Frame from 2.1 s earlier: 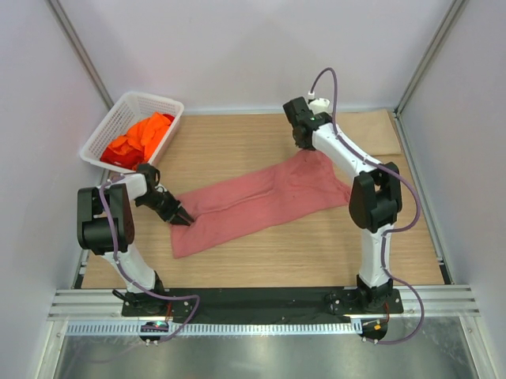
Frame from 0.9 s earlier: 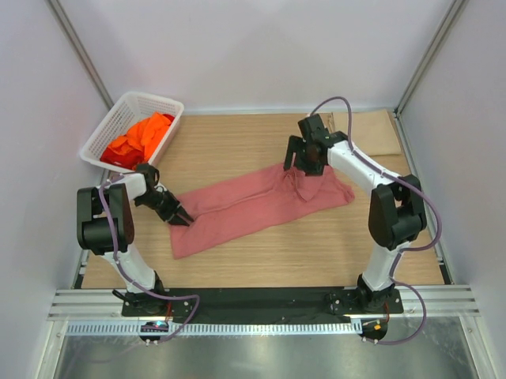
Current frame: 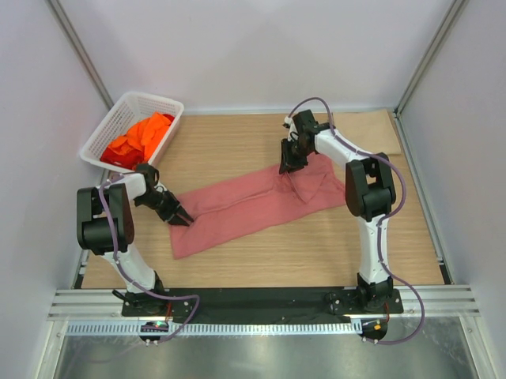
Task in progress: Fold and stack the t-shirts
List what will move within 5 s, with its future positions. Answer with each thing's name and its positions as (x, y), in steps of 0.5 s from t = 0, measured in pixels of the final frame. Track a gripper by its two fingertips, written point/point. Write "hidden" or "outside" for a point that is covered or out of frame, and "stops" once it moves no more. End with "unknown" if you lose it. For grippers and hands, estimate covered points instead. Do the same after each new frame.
robot's left gripper: (189, 224)/(192, 221) (189, 224)/(192, 220) (185, 219)/(190, 212) (204, 205)/(214, 197) (248, 187)/(258, 175) (266, 179)/(276, 166) (271, 174)/(281, 165) (276, 175)/(284, 170) (278, 196)/(283, 192) (266, 190)/(280, 185) (243, 181)/(259, 177)
robot's right gripper: (280, 173)/(284, 173) (281, 178)/(286, 178) (287, 189)/(303, 194) (311, 189)/(319, 196) (312, 185)/(319, 193) (313, 180)/(314, 181) (323, 163)/(326, 165) (322, 168)/(331, 174) (308, 173)/(311, 176) (303, 163)/(313, 170) (304, 171)/(318, 179)

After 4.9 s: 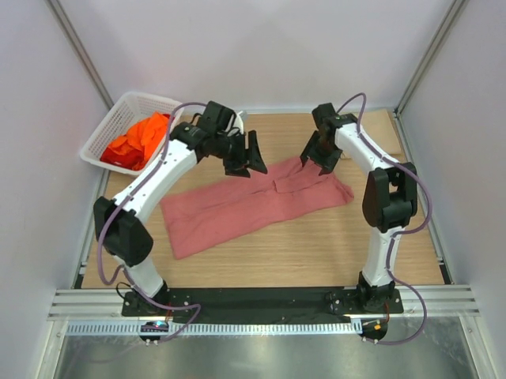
pink t-shirt: (259, 203) (257, 201) (238, 189) (240, 186) (241, 187) (250, 193) (259, 200) (261, 200) (259, 188) stops
robot's left gripper: (251, 176)/(266, 172) (207, 194)/(223, 189) (194, 210)/(210, 205) (199, 220)/(212, 218) (207, 232)/(220, 230) (257, 258)/(271, 258) (250, 212)/(269, 209) (216, 195)/(235, 191) (203, 213)/(221, 207) (204, 223)/(217, 217) (204, 231)/(217, 225)
robot's right gripper: (305, 166)/(319, 174) (303, 181)/(317, 188) (281, 146)/(297, 149) (287, 138)/(307, 139) (312, 192)/(336, 193) (317, 194)/(341, 196) (297, 150)/(318, 154) (279, 160)/(297, 162) (270, 146)/(288, 147) (274, 168)/(296, 170) (273, 254)/(292, 258)

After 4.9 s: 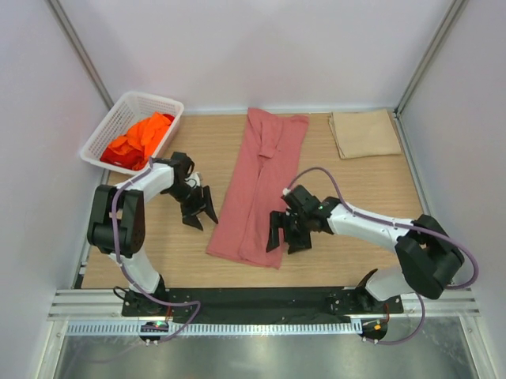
pink t-shirt: (259, 188) (259, 188) (259, 188) (259, 188) (268, 194) (271, 196) (271, 196) (271, 196) (271, 196) (271, 196) (273, 190)
robot's left gripper: (204, 228)/(217, 222) (204, 243)/(215, 237) (207, 248)/(215, 243) (213, 251)/(215, 250) (231, 264)/(233, 263) (222, 262)/(240, 255) (227, 245)/(237, 243) (227, 253)/(235, 252) (230, 260)/(236, 258) (233, 259)/(236, 258) (240, 245)/(240, 245)
robot's right gripper: (267, 249)/(288, 251) (273, 257)/(286, 263) (274, 257)/(285, 263) (281, 261)/(281, 261) (304, 265)/(306, 266) (303, 266)/(316, 270) (302, 260)/(311, 262) (301, 257)/(309, 260) (299, 255)/(307, 258) (298, 255)/(304, 257) (303, 244)/(303, 244)

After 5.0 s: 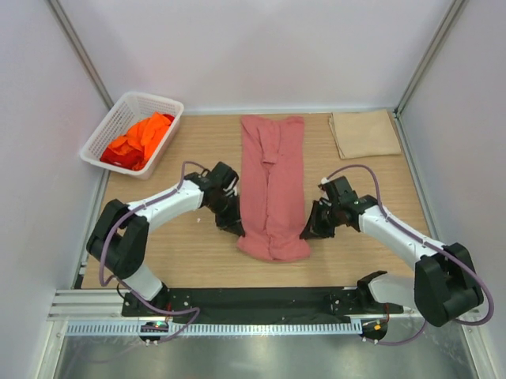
pink t-shirt: (273, 189) (273, 164) (272, 162) (273, 158) (274, 154) (274, 151) (274, 151) (274, 151) (273, 151) (273, 152) (273, 174)
robot's left gripper: (244, 235)/(244, 235) (249, 175)/(249, 175) (247, 172)/(247, 172) (249, 166)/(249, 166) (250, 161)/(250, 161) (245, 157)/(253, 149) (228, 164)/(245, 154) (237, 190)/(250, 183) (241, 190)/(250, 185) (250, 192)/(250, 192) (246, 224)/(246, 224)
robot's right gripper: (302, 237)/(302, 237) (300, 184)/(300, 184) (301, 177)/(301, 177) (301, 167)/(301, 167) (301, 161)/(301, 161) (297, 156)/(300, 160) (306, 157)/(318, 165) (305, 181)/(314, 187) (303, 186)/(310, 192) (304, 192)/(304, 192) (311, 222)/(311, 222)

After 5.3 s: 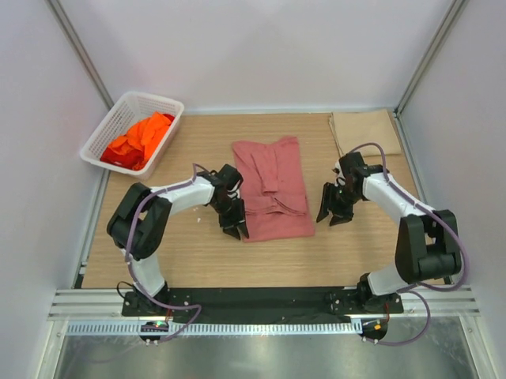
robot's left gripper: (242, 238)/(248, 236) (234, 230)/(241, 228) (224, 238)/(230, 236) (229, 231)/(235, 228) (251, 197)/(254, 195) (246, 194)/(249, 192) (242, 187)/(248, 183) (246, 205)/(251, 201) (243, 202)/(251, 198) (243, 230)/(249, 227) (253, 228)/(261, 225)
robot's right gripper: (317, 221)/(329, 225) (283, 225)/(291, 225) (272, 204)/(281, 205) (267, 168)/(281, 168) (288, 178)/(291, 178) (297, 179)/(297, 180) (297, 173)/(299, 175) (297, 190)/(299, 193) (300, 186)/(305, 188) (300, 227)/(304, 230) (279, 225)/(282, 226)

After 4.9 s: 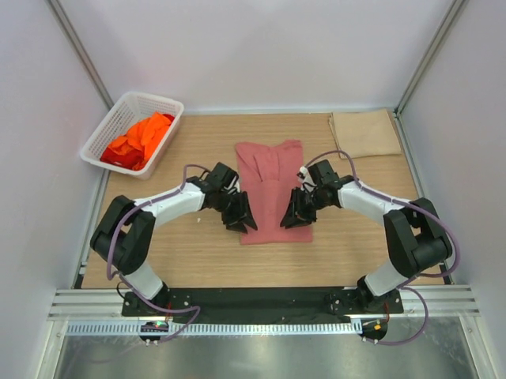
pink t-shirt: (273, 193) (269, 201) (263, 210) (263, 210) (263, 210) (263, 210) (263, 210) (264, 212) (265, 215) (264, 199) (264, 192)
robot's left gripper: (248, 231)/(256, 228) (255, 241)/(261, 238) (239, 245)/(254, 240) (213, 240)/(231, 235) (218, 251)/(231, 247) (228, 251)/(237, 247) (234, 253)/(236, 252) (234, 254)/(234, 254) (234, 245)/(234, 245) (235, 210)/(235, 210) (239, 189)/(239, 188)
robot's right gripper: (282, 224)/(286, 226) (284, 241)/(285, 242) (293, 228)/(300, 231) (296, 238)/(307, 242) (293, 251)/(303, 255) (292, 247)/(301, 252) (290, 249)/(294, 250) (294, 251)/(294, 251) (298, 251)/(298, 251) (293, 213)/(293, 213) (291, 190)/(291, 190)

